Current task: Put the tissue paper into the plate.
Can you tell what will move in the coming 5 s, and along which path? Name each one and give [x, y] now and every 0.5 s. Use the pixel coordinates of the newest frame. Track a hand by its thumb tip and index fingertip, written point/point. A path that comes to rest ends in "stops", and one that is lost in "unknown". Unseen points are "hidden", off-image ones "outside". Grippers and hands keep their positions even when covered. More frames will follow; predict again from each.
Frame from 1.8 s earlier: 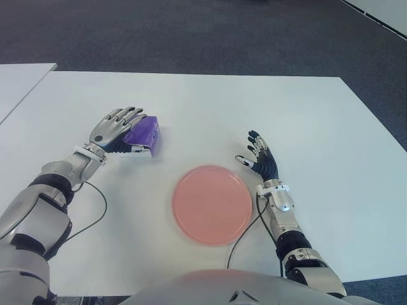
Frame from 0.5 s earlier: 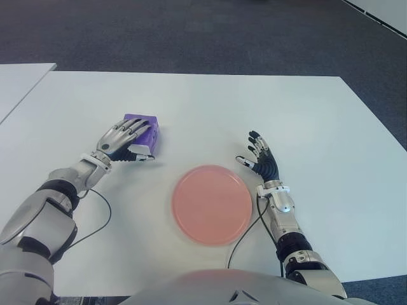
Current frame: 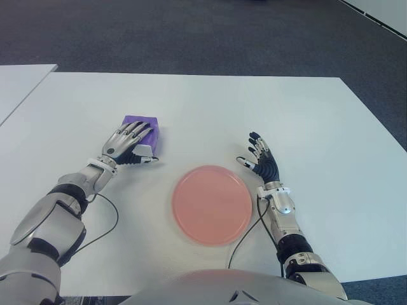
purple tissue pack: [139, 136] [139, 136] [139, 136] [138, 136] [137, 137] [129, 140] [125, 142] [122, 143] [119, 143] [117, 134] [117, 123]
left robot hand: [157, 159]/[153, 129] [160, 158]/[153, 128] [158, 158]/[153, 129] [157, 159]/[153, 131] [155, 159]/[152, 133] [151, 158]/[147, 134] [149, 158]/[143, 135] [147, 157]/[139, 136] [146, 157]/[136, 136] [145, 142]/[133, 121] [146, 130]/[132, 110]

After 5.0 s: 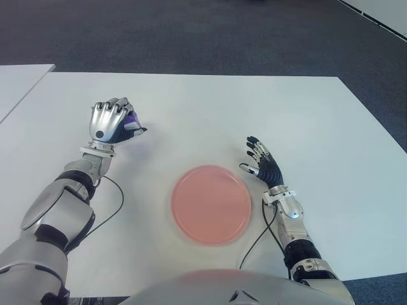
purple tissue pack: [117, 123] [118, 121] [127, 107] [169, 93] [199, 118] [214, 143] [217, 163] [218, 176] [219, 187] [220, 195] [220, 195]
left robot hand: [146, 130]/[132, 110] [148, 129]/[133, 111] [153, 116]/[135, 97] [192, 118]/[176, 96] [211, 152]/[201, 123] [220, 179]/[217, 147] [221, 199]/[228, 167] [221, 210]/[233, 179] [221, 218]/[234, 189] [220, 223]/[234, 195] [219, 208]/[229, 172]
right robot hand: [240, 165]/[249, 137] [240, 165]/[249, 137] [239, 165]/[249, 136] [238, 163]/[247, 135] [238, 161]/[249, 133] [239, 159]/[250, 132] [240, 157]/[251, 131] [239, 156]/[251, 132] [236, 157]/[249, 133] stops

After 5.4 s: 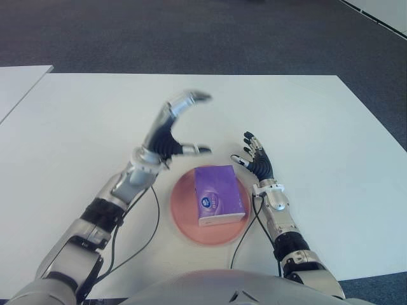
left robot hand: [210, 151]/[210, 98] [114, 57]/[93, 46] [127, 80]/[106, 69] [141, 104]/[120, 91] [155, 128]/[134, 114] [159, 133]/[139, 118] [164, 138]/[144, 123] [169, 143]/[148, 128] [169, 147]/[149, 131] [169, 150]/[149, 134] [169, 152]/[149, 136]

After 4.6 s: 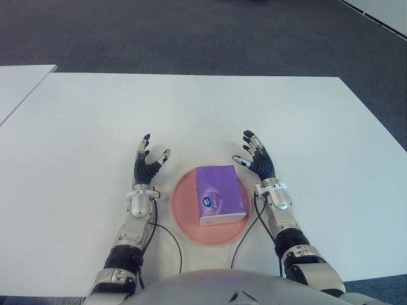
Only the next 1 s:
right robot hand: [233, 157]/[245, 132] [240, 153]/[252, 130] [246, 148]/[259, 128]

